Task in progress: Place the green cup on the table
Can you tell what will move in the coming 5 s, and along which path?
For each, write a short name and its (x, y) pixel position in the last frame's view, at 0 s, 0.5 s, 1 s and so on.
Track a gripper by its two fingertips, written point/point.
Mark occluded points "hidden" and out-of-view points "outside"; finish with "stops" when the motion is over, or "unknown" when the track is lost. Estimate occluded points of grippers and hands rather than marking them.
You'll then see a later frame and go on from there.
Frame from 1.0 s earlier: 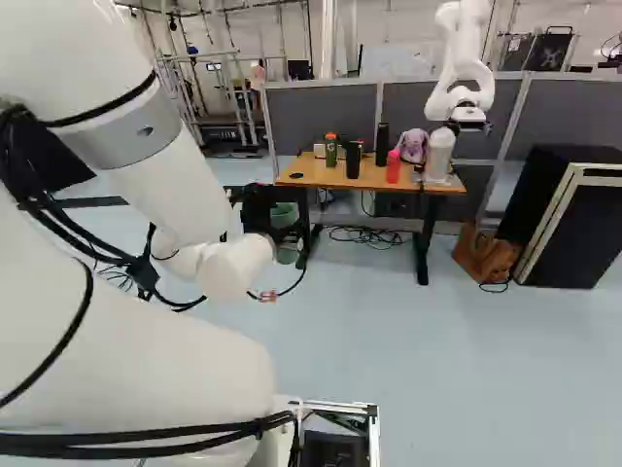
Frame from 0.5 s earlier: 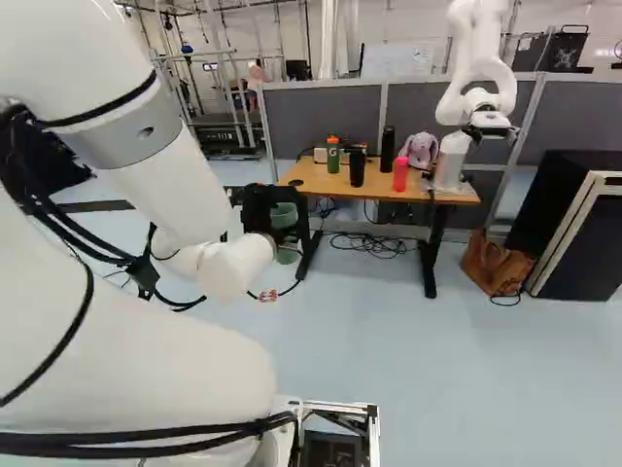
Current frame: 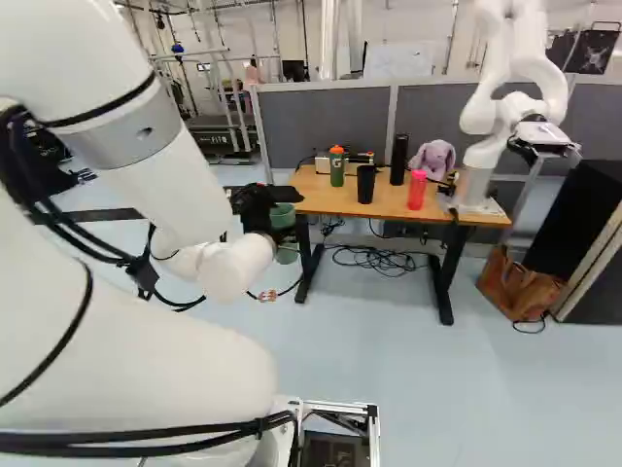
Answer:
green cup: (284, 233) (284, 233) (285, 230) (291, 212) (299, 203) (305, 198) (311, 195) (315, 195) (317, 200) stops
left black gripper: (270, 227)/(301, 228) (270, 227)/(301, 227) (270, 223)/(302, 223) (278, 205)/(307, 205) (286, 197)/(313, 197) (293, 193)/(319, 193) (300, 191)/(324, 191) (305, 191)/(327, 191) (306, 196)/(328, 196) (304, 202)/(330, 202) (296, 202)/(337, 203)
right white gripper: (530, 161)/(575, 163) (601, 198)/(620, 202) outside outside outside outside outside outside outside outside outside

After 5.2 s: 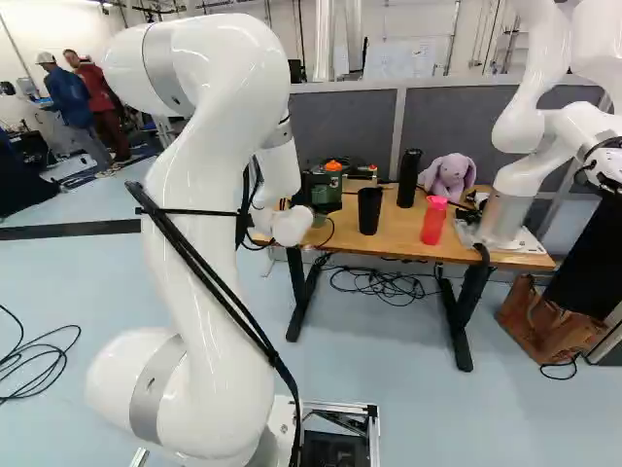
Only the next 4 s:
left black gripper: (294, 202)/(339, 203) (292, 202)/(339, 203) (288, 204)/(337, 205) (280, 209)/(332, 210) (274, 214)/(328, 215) (270, 216)/(326, 217) (266, 218)/(323, 219) (259, 222)/(319, 223) (254, 225)/(315, 226)

